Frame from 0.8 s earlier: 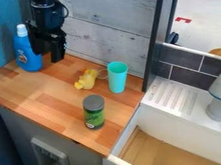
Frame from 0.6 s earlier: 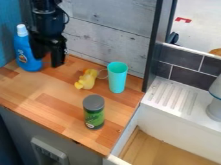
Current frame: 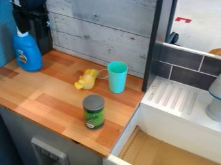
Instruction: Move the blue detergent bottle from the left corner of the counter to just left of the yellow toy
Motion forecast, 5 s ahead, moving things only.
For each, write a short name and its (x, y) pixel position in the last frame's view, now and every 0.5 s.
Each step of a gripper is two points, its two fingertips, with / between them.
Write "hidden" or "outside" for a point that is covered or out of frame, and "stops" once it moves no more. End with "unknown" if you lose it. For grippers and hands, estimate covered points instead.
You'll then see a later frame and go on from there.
blue detergent bottle: (28, 50) (28, 50) (28, 50) (28, 50) (31, 49) (35, 48) (56, 49) (67, 53) stops
black robot gripper: (23, 32)/(40, 39) (12, 28)/(29, 34) (13, 30)/(28, 35) (13, 31)/(27, 35) (17, 31)/(29, 34) (21, 30)/(32, 33) (44, 31)/(54, 33) (56, 36)/(67, 38) (55, 37)/(68, 40) (52, 35)/(68, 39) (46, 27)/(67, 33)

